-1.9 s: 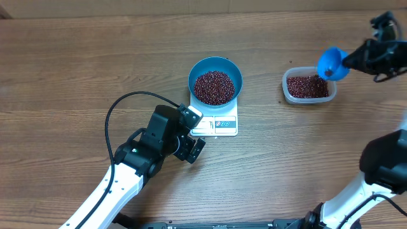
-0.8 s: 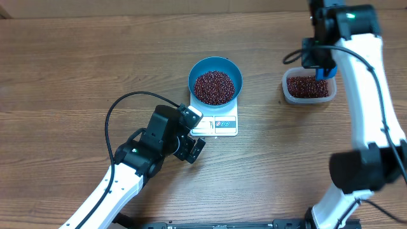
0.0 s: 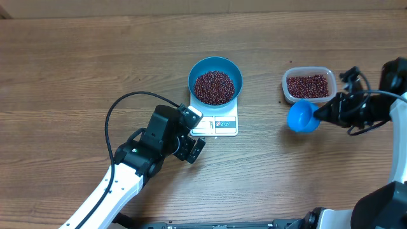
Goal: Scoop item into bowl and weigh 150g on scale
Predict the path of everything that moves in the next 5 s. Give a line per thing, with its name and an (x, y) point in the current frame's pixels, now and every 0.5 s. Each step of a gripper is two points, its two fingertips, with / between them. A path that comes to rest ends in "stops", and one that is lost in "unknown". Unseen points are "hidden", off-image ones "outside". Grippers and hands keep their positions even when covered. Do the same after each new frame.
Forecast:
blue plastic scoop: (310, 116) (303, 128) (310, 131) (315, 136) stops
robot's right gripper: (316, 115)/(316, 115) (305, 124)/(306, 125) (315, 119)/(336, 135) (347, 100)/(374, 121) (306, 87)/(341, 89) (304, 99)/(341, 97) (316, 67)/(360, 59) (302, 117)/(341, 110) (294, 126)/(330, 120) (288, 131)/(322, 124) (288, 131)/(322, 124)

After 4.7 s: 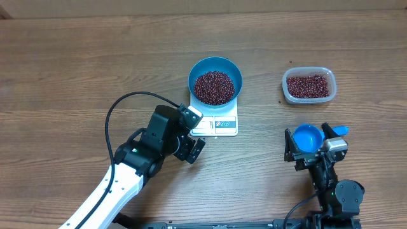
robot's left gripper: (176, 123)/(202, 141) (176, 123)/(202, 141) (171, 120)/(198, 138) (119, 94)/(156, 104) (106, 112)/(144, 118) (108, 125)/(144, 129) (110, 132)/(145, 135) stops

